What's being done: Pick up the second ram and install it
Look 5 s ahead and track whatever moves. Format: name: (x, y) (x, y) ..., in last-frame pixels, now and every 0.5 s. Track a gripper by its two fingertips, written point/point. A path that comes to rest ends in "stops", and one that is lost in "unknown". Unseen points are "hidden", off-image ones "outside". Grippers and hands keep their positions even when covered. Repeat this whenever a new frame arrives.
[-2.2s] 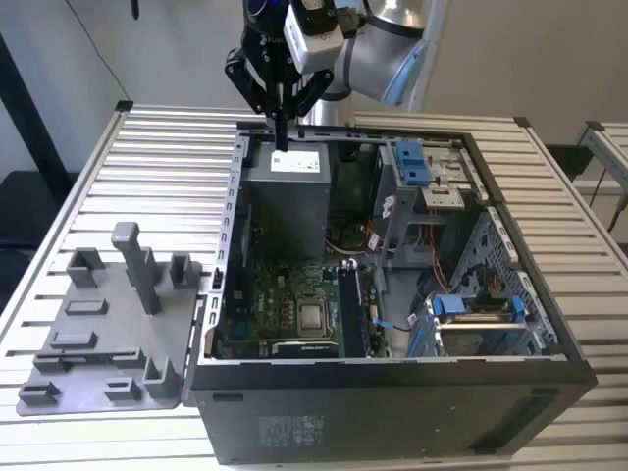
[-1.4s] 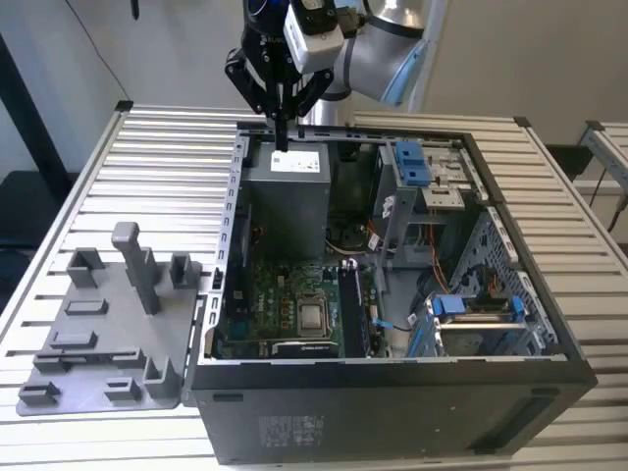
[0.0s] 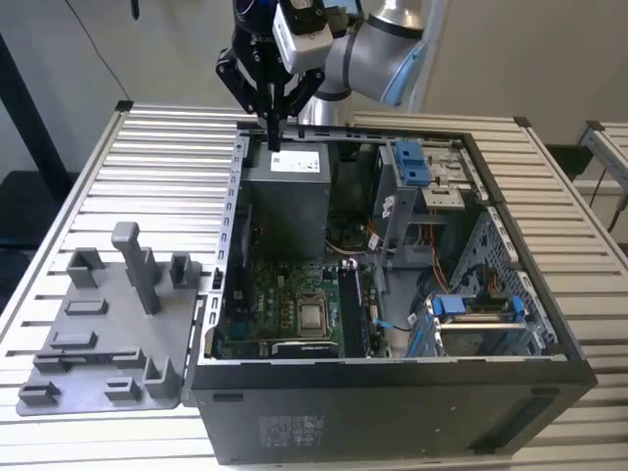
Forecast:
black two-finger gripper: (271, 149)/(277, 150) (270, 149)/(275, 150) (268, 149)/(274, 150) (266, 149)/(272, 150) (263, 149)/(268, 150) (256, 149)/(261, 150) (244, 149)/(250, 150) (233, 148)/(239, 149) (223, 148)/(230, 149) (214, 148)/(221, 149) (206, 148)/(212, 149)

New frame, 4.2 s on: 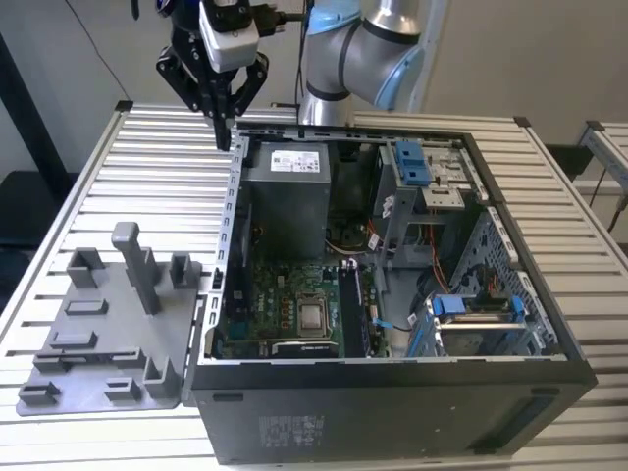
black two-finger gripper: (220, 148)/(227, 149) (211, 148)/(218, 149) (202, 148)/(209, 149) (193, 148)/(200, 149) (184, 148)/(191, 149) (177, 148)/(184, 149) (167, 149)/(174, 150) (157, 149)/(164, 150) (147, 149)/(154, 150) (137, 150)/(144, 150) (126, 150)/(133, 150)

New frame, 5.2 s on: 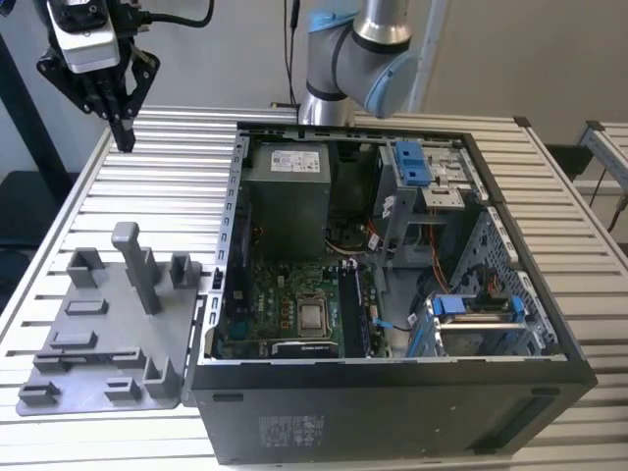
black two-finger gripper: (122, 150)/(129, 150) (112, 150)/(119, 150) (102, 150)/(109, 150) (93, 149)/(100, 149) (84, 149)/(91, 149) (81, 150)/(88, 150) (80, 151)/(87, 151) (78, 154)/(84, 154) (73, 160)/(80, 160) (66, 172)/(73, 172) (60, 186)/(67, 186)

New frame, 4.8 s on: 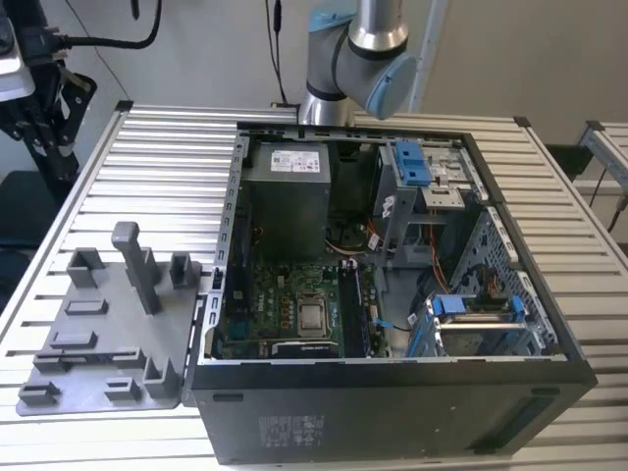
black two-finger gripper: (63, 180)/(70, 180) (55, 196)/(62, 196) (47, 212)/(54, 212) (39, 228)/(46, 228) (31, 244)/(38, 244) (27, 250)/(35, 250) stops

